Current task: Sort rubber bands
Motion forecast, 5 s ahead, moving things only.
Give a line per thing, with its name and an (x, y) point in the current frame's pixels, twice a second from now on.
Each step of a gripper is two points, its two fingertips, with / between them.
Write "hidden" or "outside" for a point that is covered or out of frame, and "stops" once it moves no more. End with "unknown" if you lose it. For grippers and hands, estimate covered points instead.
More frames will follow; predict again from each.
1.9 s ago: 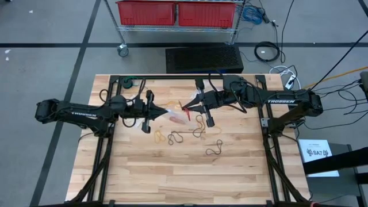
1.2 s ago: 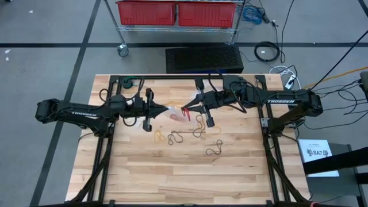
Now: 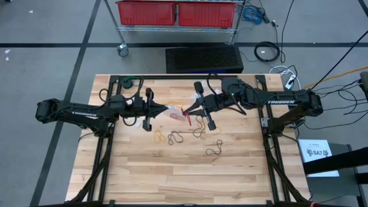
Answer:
red rubber band: (187, 117) (187, 118) (186, 119) (186, 120) (180, 113) (179, 111) (180, 111) (178, 113) (181, 115) (184, 117) (186, 117)
clear zip bag with red rubber bands: (175, 113) (175, 113) (175, 113) (174, 115) (175, 111) (173, 113) (170, 115) (169, 118) (171, 118) (174, 118) (177, 118)
robot's right gripper: (183, 114)/(183, 114) (183, 117)/(183, 117) (184, 119)/(184, 119) (183, 115)/(183, 115) (178, 110)/(178, 110) (179, 104)/(179, 104) (182, 107)/(182, 107) (180, 112)/(180, 111) (181, 114)/(181, 107) (186, 109)/(186, 101) (203, 112)/(203, 104)

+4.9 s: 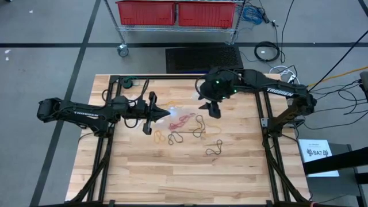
red rubber band: (186, 118) (185, 116) (185, 116) (184, 114) (188, 110) (187, 111) (185, 114) (185, 116) (184, 118) (183, 120) (180, 120)
clear zip bag with red rubber bands: (177, 118) (177, 117) (177, 117) (177, 116) (181, 112) (182, 109) (182, 111) (183, 112) (182, 114) (181, 116) (179, 116)
robot's right gripper: (199, 108)/(199, 100) (206, 117)/(205, 112) (200, 110)/(200, 106) (191, 111)/(191, 108) (197, 107)/(197, 107) (195, 107)/(195, 107) (196, 106)/(196, 106) (197, 106)/(197, 106) (202, 104)/(203, 101) (185, 106)/(186, 101) (171, 112)/(171, 107)

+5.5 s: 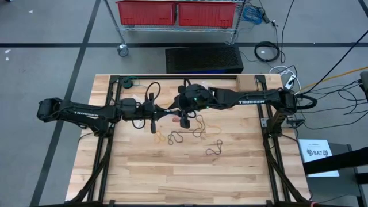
red rubber band: (178, 120) (176, 120) (174, 121) (173, 121) (175, 119) (178, 118) (179, 117) (179, 117) (197, 111) (216, 110) (233, 118)
clear zip bag with red rubber bands: (178, 116) (176, 116) (174, 117) (174, 117) (176, 116) (178, 115) (178, 114) (178, 113) (193, 108) (213, 105) (236, 113)
robot's left gripper: (172, 112)/(172, 112) (172, 111)/(172, 111) (172, 110)/(172, 110) (171, 110)/(171, 110) (171, 110)/(171, 110) (171, 110)/(171, 110) (171, 110)/(171, 110) (171, 110)/(171, 110) (171, 106)/(171, 107) (170, 103)/(171, 106) (169, 100)/(169, 103)
robot's right gripper: (168, 112)/(168, 109) (170, 110)/(170, 109) (177, 108)/(177, 108) (186, 111)/(186, 111) (191, 113)/(191, 113) (194, 114)/(194, 109) (192, 109)/(193, 102) (182, 110)/(182, 106) (190, 102)/(190, 102) (221, 98)/(221, 98) (240, 107)/(240, 107)

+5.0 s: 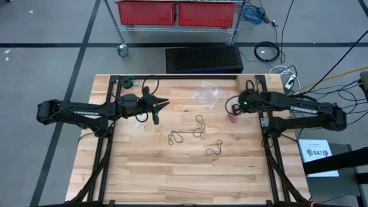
empty clear zip bag: (206, 95) (206, 95) (206, 95) (206, 95) (206, 94) (204, 94) (203, 97) (200, 103) (194, 109) (189, 116) (189, 115)
robot's left gripper: (169, 100)/(169, 103) (168, 99)/(169, 101) (168, 98)/(169, 100) (166, 99)/(167, 102) (166, 100)/(167, 102) (166, 100)/(167, 103) (168, 102)/(168, 105) (173, 101)/(175, 106) (175, 101)/(176, 107) (169, 100)/(171, 106) (169, 100)/(171, 106)
robot's right gripper: (240, 107)/(240, 107) (251, 109)/(253, 109) (230, 103)/(235, 98) (220, 107)/(221, 100) (214, 108)/(213, 102) (206, 102)/(206, 102) (196, 100)/(196, 100) (192, 102)/(192, 102) (197, 113)/(197, 113) (198, 128)/(198, 125) (197, 128)/(196, 125)

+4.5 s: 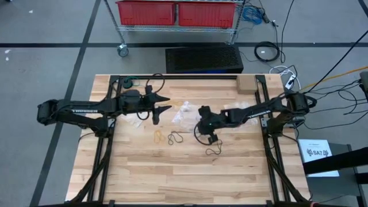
empty clear zip bag: (189, 116) (189, 115) (190, 114) (190, 114) (194, 110) stops
robot's left gripper: (169, 100)/(171, 106) (169, 100)/(171, 106) (169, 100)/(171, 107) (169, 100)/(170, 106) (175, 105)/(176, 112) (181, 106)/(182, 111) (182, 108)/(182, 109) stops
robot's right gripper: (198, 128)/(198, 125) (197, 128)/(196, 125) (194, 125)/(194, 125) (190, 120)/(190, 120) (190, 107)/(190, 107) (190, 106)/(190, 106) (189, 106)/(189, 106) (189, 106)/(189, 105) (187, 111)/(187, 106) (185, 108)/(186, 104) (185, 107)/(185, 106)

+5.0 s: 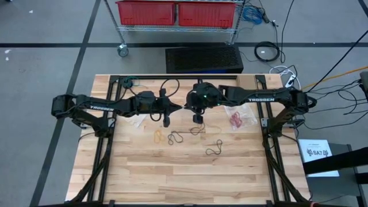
robot's right gripper: (185, 107)/(185, 106) (189, 108)/(189, 108) (196, 110)/(196, 110) (195, 113)/(195, 113) (194, 112)/(194, 112) (195, 112)/(195, 112) (201, 114)/(201, 114) (203, 109)/(203, 106) (189, 109)/(189, 108) (188, 106)/(188, 106) (187, 110)/(187, 110)

